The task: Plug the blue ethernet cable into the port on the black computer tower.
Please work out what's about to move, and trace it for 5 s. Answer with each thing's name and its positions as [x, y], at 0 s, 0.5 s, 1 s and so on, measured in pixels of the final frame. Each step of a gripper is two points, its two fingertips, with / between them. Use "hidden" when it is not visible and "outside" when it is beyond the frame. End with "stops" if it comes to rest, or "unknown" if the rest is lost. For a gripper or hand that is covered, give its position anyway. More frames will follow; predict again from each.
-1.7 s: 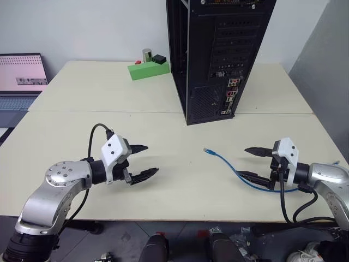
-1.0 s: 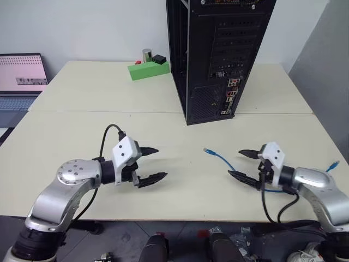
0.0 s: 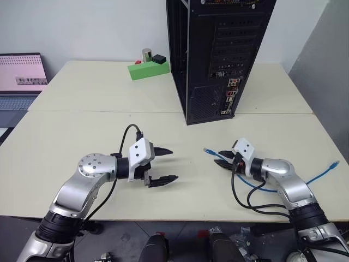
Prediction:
blue ethernet cable: [270, 178] [265, 177] [261, 176] [259, 176] [259, 176] [260, 175] [260, 174] [260, 173] [263, 169] [274, 161] [284, 153]
left gripper: [173, 152]/[179, 177] [182, 148]/[185, 172] [188, 149]/[190, 169] [191, 156]/[191, 166] [193, 158]/[192, 162] [195, 153]/[193, 159] [196, 149]/[194, 155] [195, 147]/[194, 154] [195, 139]/[197, 148] [194, 120]/[204, 133] [193, 100]/[211, 117]
right gripper: [218, 152]/[213, 160] [209, 156]/[207, 160] [204, 159]/[203, 161] [202, 160]/[202, 163] [205, 159]/[203, 168] [203, 153]/[198, 166] [199, 149]/[194, 159] [197, 149]/[195, 153] [204, 140]/[202, 144] [222, 120]/[220, 124] [240, 100]/[238, 104]

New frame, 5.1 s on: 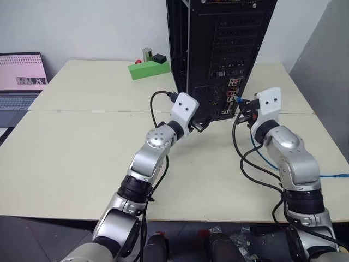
blue ethernet cable: [284, 152] [283, 150] [281, 149] [280, 148] [280, 148] [279, 148] [279, 148] [279, 148] [277, 147] [274, 145] [272, 145]
right gripper: [241, 99]/[239, 103] [238, 98]/[236, 101] [234, 96]/[232, 99] [234, 96]/[232, 99] [234, 95]/[232, 98] [234, 95]/[232, 98] [234, 95]/[231, 99] [234, 95]/[232, 98] [233, 94]/[231, 97] [231, 92]/[229, 96] [229, 91]/[226, 95]

